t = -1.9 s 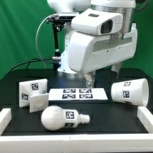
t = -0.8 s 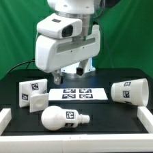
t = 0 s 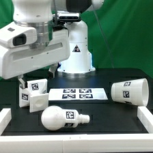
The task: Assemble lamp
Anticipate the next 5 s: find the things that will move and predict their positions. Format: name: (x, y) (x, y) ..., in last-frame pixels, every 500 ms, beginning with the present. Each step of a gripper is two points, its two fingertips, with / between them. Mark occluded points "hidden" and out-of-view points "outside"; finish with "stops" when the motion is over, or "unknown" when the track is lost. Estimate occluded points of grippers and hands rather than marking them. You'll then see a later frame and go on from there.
white lamp base: (34, 95) (34, 95) (34, 95) (33, 95) (29, 96) (29, 95) (33, 92) (34, 92) (32, 91) stops
gripper: (26, 87)/(48, 79) (23, 89)/(46, 82) (19, 94)/(42, 88) (18, 103)/(40, 97) (25, 102)/(35, 99) (24, 100)/(34, 98) (27, 96)/(37, 95) (28, 97)/(37, 95) (25, 96)/(34, 95) (19, 97)/(40, 95) (13, 93)/(37, 91)

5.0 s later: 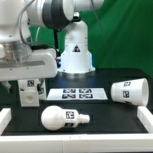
white lamp base: (31, 91) (31, 91) (31, 91) (31, 91) (31, 91) (31, 91) (31, 91) (31, 91) (40, 78) (44, 76) (83, 74)
gripper: (13, 93)/(37, 91) (17, 98)/(41, 95) (8, 95)/(32, 92) (11, 95)/(34, 93) (18, 93)/(41, 91) (17, 94)/(40, 92) (18, 99)/(40, 97) (21, 99)/(38, 97) (26, 85)/(44, 82) (31, 79)/(51, 77) (72, 71)/(93, 70)

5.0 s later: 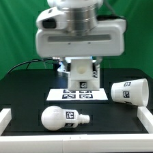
white lamp base: (83, 74) (96, 85) (109, 95) (120, 109) (128, 120) (133, 125) stops
gripper: (72, 71)/(93, 70) (74, 74)/(96, 74) (102, 86)/(126, 86) (107, 93)/(130, 93) (115, 111)/(138, 110) (124, 114)/(148, 113) (120, 114)/(151, 113) (117, 108)/(148, 108) (113, 98)/(145, 98) (93, 94)/(126, 94) (88, 93)/(121, 93)

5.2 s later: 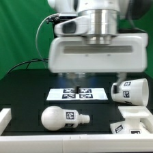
gripper: (75, 93)/(108, 94) (61, 95)/(87, 97) (57, 95)/(73, 98) (33, 99)/(28, 102) (36, 101)/(28, 105) (39, 99)/(33, 105) (37, 99)/(30, 104) (35, 99)/(27, 106) (37, 106)/(33, 113) (46, 107)/(45, 117) (43, 107)/(42, 117)

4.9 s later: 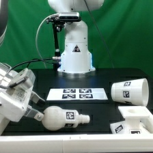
white lamp bulb: (62, 118) (63, 119) (63, 118) (62, 117) (62, 115) (63, 116) (64, 111) (69, 100) (74, 88) (88, 84) (107, 75)
gripper: (42, 107)/(42, 117) (48, 112)/(47, 124) (56, 114)/(55, 127) (53, 112)/(53, 126) (53, 111)/(53, 125) (55, 112)/(55, 123) (55, 109)/(56, 119) (62, 91)/(67, 98) (64, 86)/(72, 91) (78, 76)/(93, 78) (94, 61)/(119, 62)

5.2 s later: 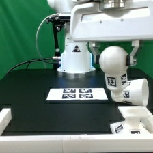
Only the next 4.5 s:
white lamp bulb: (115, 71) (123, 69) (130, 68) (135, 71) (137, 76) (135, 82) (134, 87) (134, 91) (133, 91) (133, 90)
gripper: (102, 64)/(128, 65) (111, 58)/(139, 60) (116, 61)/(144, 61) (123, 64)/(151, 64) (124, 69)/(152, 69) (122, 74)/(150, 75) (122, 80)/(150, 81) (122, 84)/(149, 84) (116, 83)/(149, 82) (115, 80)/(149, 80)

